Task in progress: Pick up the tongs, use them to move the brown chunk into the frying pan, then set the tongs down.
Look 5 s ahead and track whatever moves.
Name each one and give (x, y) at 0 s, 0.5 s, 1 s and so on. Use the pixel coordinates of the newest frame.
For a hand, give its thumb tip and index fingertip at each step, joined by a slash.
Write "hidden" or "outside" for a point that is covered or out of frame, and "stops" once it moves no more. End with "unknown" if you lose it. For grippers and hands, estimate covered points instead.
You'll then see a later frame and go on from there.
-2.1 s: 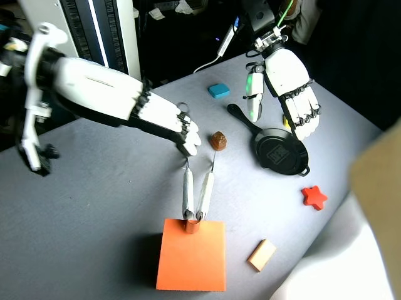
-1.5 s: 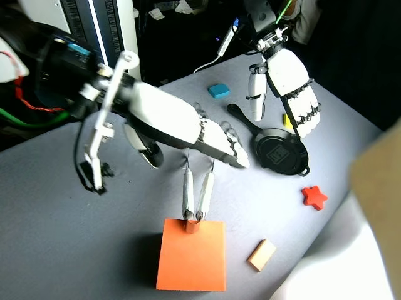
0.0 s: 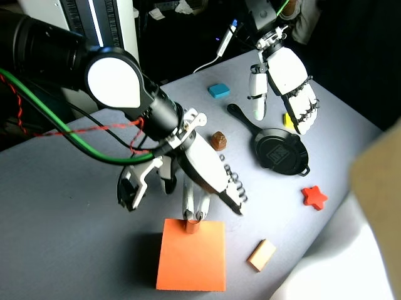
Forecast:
metal tongs with white handles: (198, 191) (198, 191) (196, 190) (195, 188) (197, 184) (190, 167) (185, 152) (184, 144) (179, 138) (178, 135) (180, 135)
orange box: (192, 255) (192, 255) (190, 255) (187, 256) (184, 257) (183, 255) stops
left robot hand: (169, 191)/(241, 213) (171, 196)/(236, 220) (173, 199)/(227, 223) (176, 199)/(216, 221) (178, 196)/(211, 221) (170, 180)/(200, 208) (166, 165)/(193, 193) (165, 155)/(187, 186) (159, 149)/(178, 181) (158, 145)/(176, 175) (159, 145)/(176, 174)
right robot hand: (259, 119)/(301, 133) (261, 121)/(305, 136) (264, 124)/(309, 138) (266, 124)/(310, 139) (266, 124)/(310, 139) (269, 125)/(313, 139) (275, 125)/(319, 139) (280, 125)/(324, 137) stops

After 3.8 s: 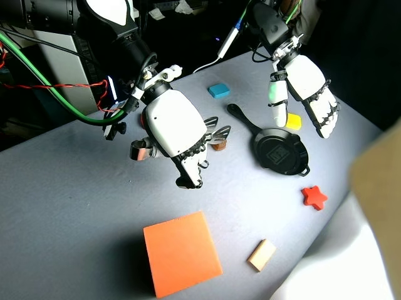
metal tongs with white handles: (180, 139) (179, 136) (178, 133) (182, 136) (186, 137) (187, 142) (187, 145) (186, 148) stops
left robot hand: (159, 151)/(179, 183) (158, 147)/(177, 177) (157, 143)/(175, 172) (161, 147)/(178, 176) (165, 148)/(183, 176) (167, 153)/(184, 181) (167, 156)/(183, 183) (166, 159)/(182, 186) (167, 158)/(179, 183) (167, 157)/(177, 181) (166, 158)/(173, 181)

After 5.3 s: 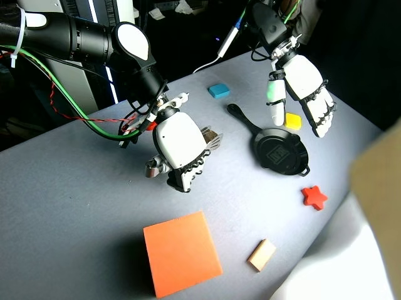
brown chunk: (211, 138) (212, 139) (217, 145) (220, 148) (220, 149) (218, 148) stops
left robot hand: (165, 160)/(170, 181) (165, 161)/(170, 183) (168, 161)/(176, 184) (170, 163)/(177, 186) (163, 166)/(172, 191) (162, 162)/(173, 189) (161, 161)/(173, 188) (160, 162)/(172, 189) (160, 162)/(174, 191) (162, 162)/(175, 190) (164, 161)/(172, 184)

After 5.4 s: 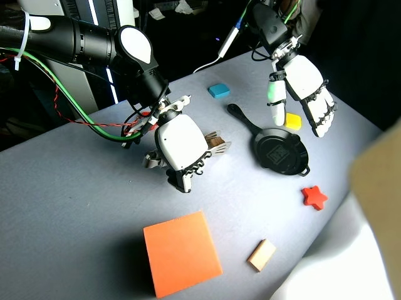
metal tongs with white handles: (187, 150) (186, 151) (192, 147) (196, 146) (224, 140) (242, 139) (245, 146) (247, 149) (245, 151) (240, 150) (230, 148)
brown chunk: (217, 145) (220, 148) (229, 155) (234, 154) (258, 143) (270, 139) (271, 146) (269, 149) (264, 151) stops
left robot hand: (165, 159)/(170, 179) (165, 157)/(162, 171) (166, 152)/(159, 166) (169, 151)/(163, 166) (195, 145)/(189, 160) (221, 144)/(216, 160) (226, 150)/(221, 167) (227, 152)/(225, 174) (227, 155)/(233, 183) (219, 155)/(230, 187) (204, 155)/(222, 190)
right robot hand: (279, 125)/(320, 136) (279, 125)/(319, 137) (279, 125)/(319, 137) (281, 125)/(321, 137) (289, 125)/(328, 135) (301, 122)/(338, 129) (303, 121)/(339, 128) (301, 122)/(337, 129) (301, 122)/(337, 129) (297, 123)/(334, 132) (291, 125)/(329, 135)

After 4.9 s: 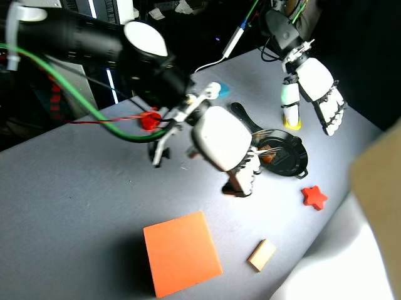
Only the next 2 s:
metal tongs with white handles: (234, 148) (212, 152) (197, 156) (193, 169) (189, 159)
left robot hand: (209, 155)/(225, 189) (186, 162)/(211, 192) (175, 170)/(205, 192) (171, 167)/(206, 198) (154, 160)/(203, 187)
right robot hand: (293, 125)/(330, 135) (279, 126)/(317, 139) (266, 126)/(303, 143) stops

